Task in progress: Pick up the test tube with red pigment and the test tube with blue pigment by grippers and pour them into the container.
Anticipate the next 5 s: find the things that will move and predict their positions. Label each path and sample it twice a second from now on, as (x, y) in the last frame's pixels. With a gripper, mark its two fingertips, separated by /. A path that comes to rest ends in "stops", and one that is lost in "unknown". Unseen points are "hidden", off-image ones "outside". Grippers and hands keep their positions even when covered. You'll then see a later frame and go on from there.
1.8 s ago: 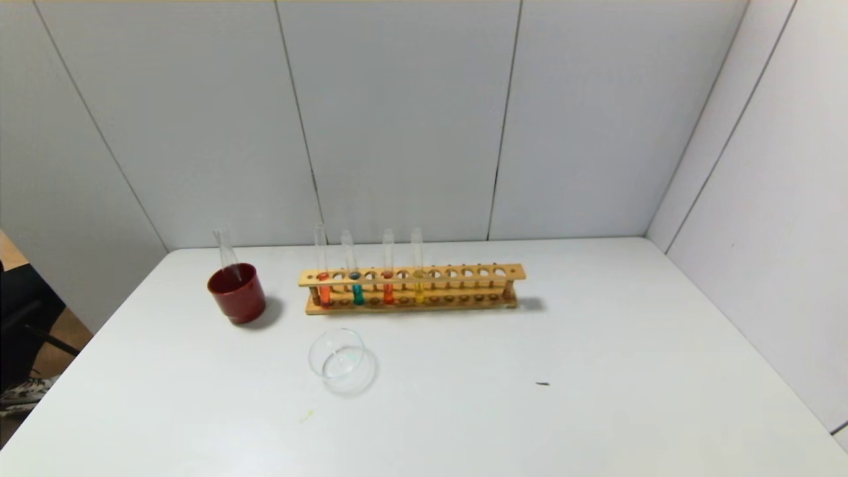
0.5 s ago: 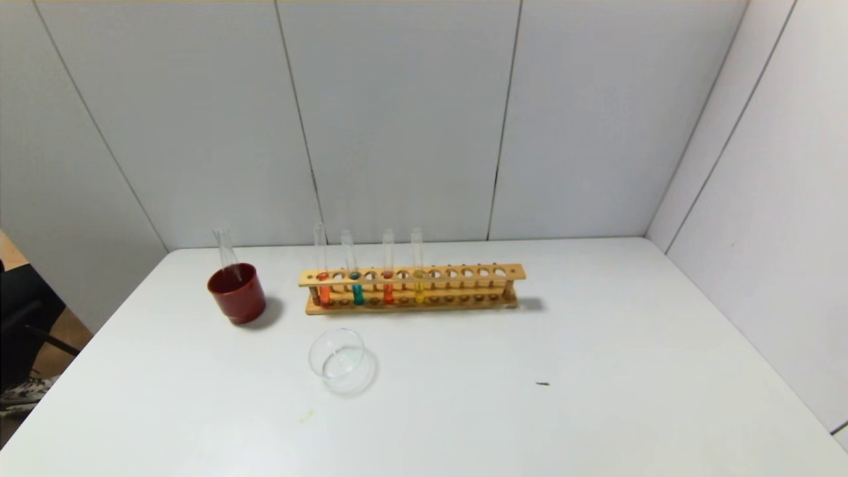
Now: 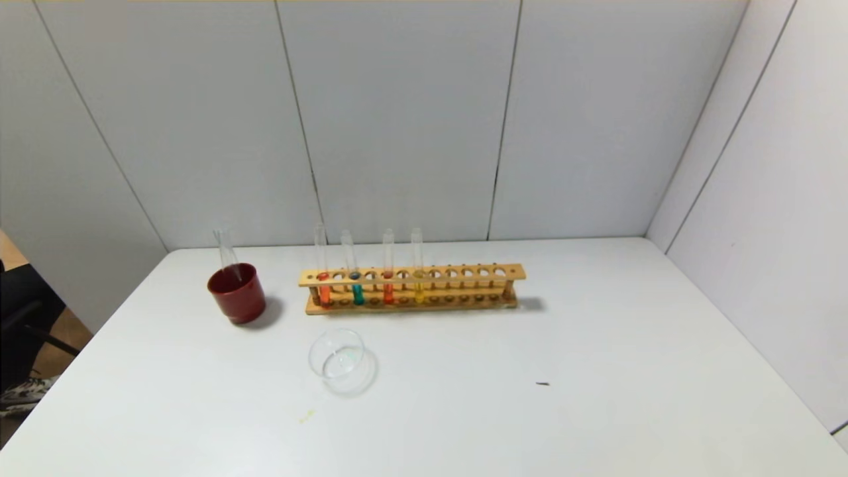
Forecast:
robot's left gripper: outside outside/(10, 416) (52, 285)/(138, 309) (163, 240)/(231, 253) (212, 225)/(270, 235) (245, 218)/(298, 228) (274, 233)/(325, 244) (283, 242)/(333, 253) (286, 244)/(334, 254) (287, 233)/(335, 242) (290, 234)/(337, 243)

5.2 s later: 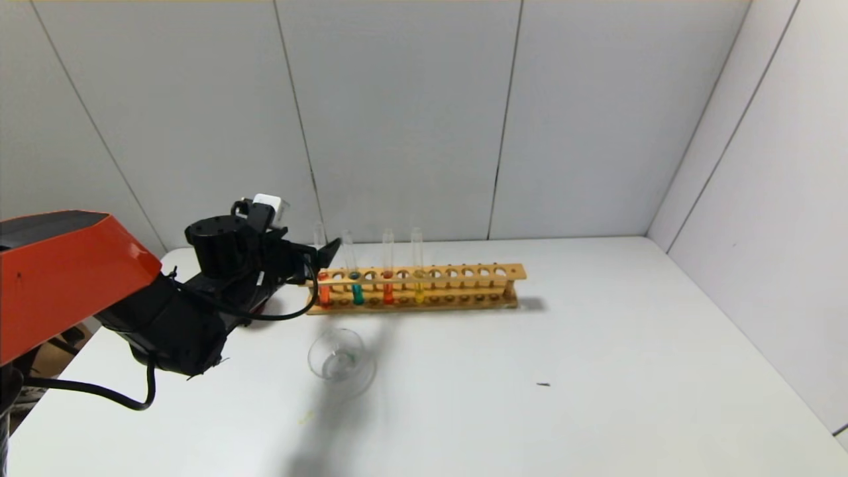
test tube with red-orange liquid: (322, 266) (322, 266) (321, 266) (319, 266) (315, 254) (314, 243) (313, 233) (306, 225) (296, 232) (281, 257) (266, 284)
robot's left gripper: (290, 234)/(338, 243) (296, 235)/(333, 242) (310, 239)/(318, 240) (308, 238)/(315, 240) (302, 228)/(310, 229) (303, 217)/(311, 219) (303, 205)/(311, 206) (301, 191)/(309, 192) (292, 192)/(301, 194) (284, 222)/(293, 224) (275, 250)/(284, 255)

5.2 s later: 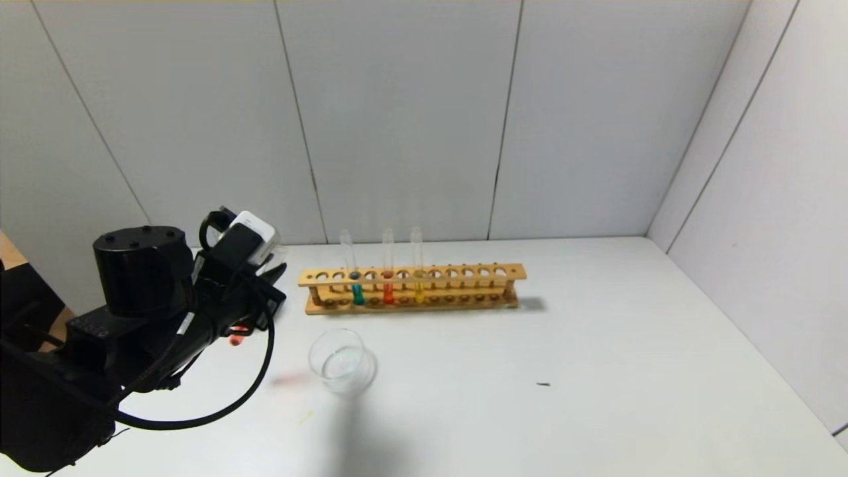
test tube with red-orange liquid: (260, 295) (254, 319) (253, 344) (256, 358) (259, 362) (261, 363) (262, 364) (258, 363) (259, 361) (262, 359) (264, 354)
robot's left gripper: (274, 263)/(283, 268) (276, 284)/(284, 290) (280, 309)/(287, 318) (292, 329)/(297, 338) (300, 337)/(304, 346) (306, 338)/(310, 347) (300, 339)/(303, 348) stops

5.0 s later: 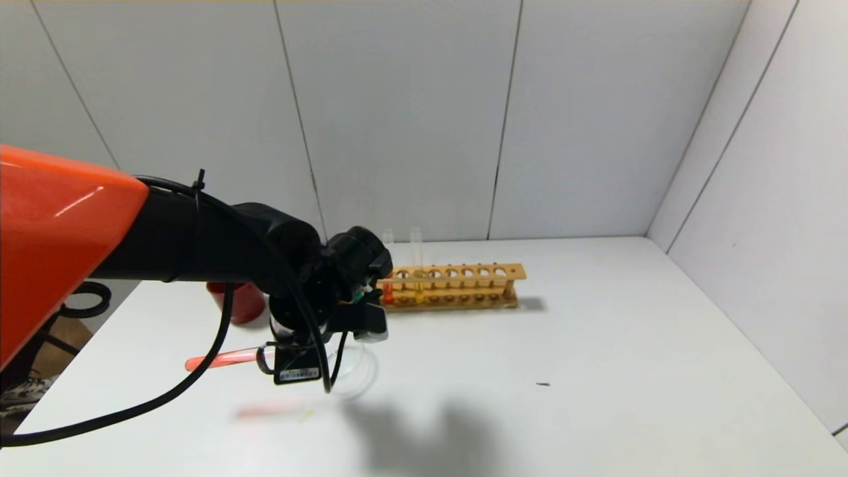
test tube with red-orange liquid: (264, 354) (265, 348) (268, 347) (266, 343) (271, 337) (276, 333) (279, 331) (283, 325) (282, 330) (288, 327) (292, 329)
robot's left gripper: (299, 342)/(299, 353) (301, 338)/(301, 349) (305, 339)/(304, 349) (304, 337)/(303, 347) (310, 333)/(308, 343) (309, 331)/(307, 342) (314, 334)/(311, 344) (313, 328)/(311, 338) (312, 333)/(309, 343) (316, 331)/(313, 340) (319, 332)/(316, 342)

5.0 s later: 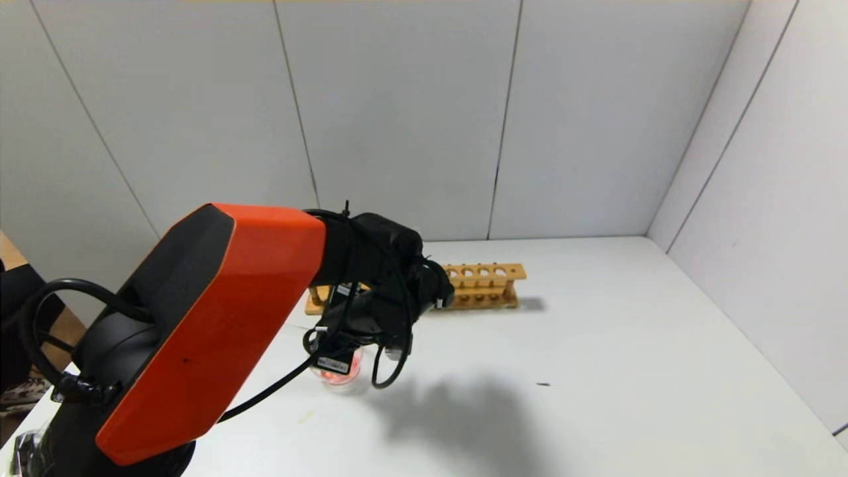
test tube with red-orange liquid: (292, 329) (263, 334) (235, 339) (217, 294) (199, 249) (201, 205) (221, 197) (243, 219) (238, 222) (225, 217) (223, 233)
robot's left gripper: (319, 332)/(316, 342) (313, 330)/(311, 340) (289, 326)/(289, 338) (260, 299)/(267, 309) (202, 213)/(214, 217) (185, 165)/(197, 167) (208, 168)/(219, 168) (234, 200)/(243, 200) (229, 199)/(238, 199) (212, 192)/(222, 192) (208, 210)/(218, 211)

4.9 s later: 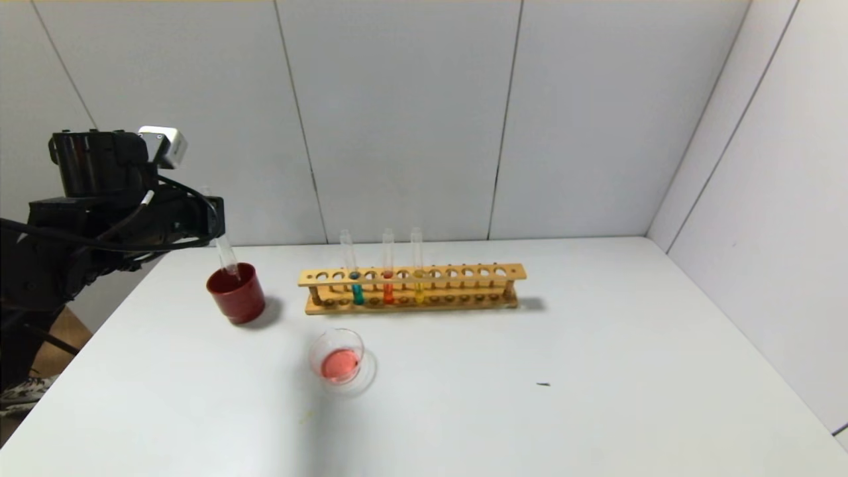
test tube with red-orange liquid: (223, 231) (223, 239) (226, 255) (227, 266) (227, 270) stops
robot's left gripper: (207, 205)/(217, 205) (209, 214)/(219, 215) (217, 234)/(226, 234) (219, 245)/(228, 246) (221, 258)/(230, 259) (221, 261)/(237, 262) (192, 248)/(247, 249) (168, 215)/(233, 217) (164, 202)/(236, 207) (182, 228)/(259, 232) (213, 258)/(286, 260)

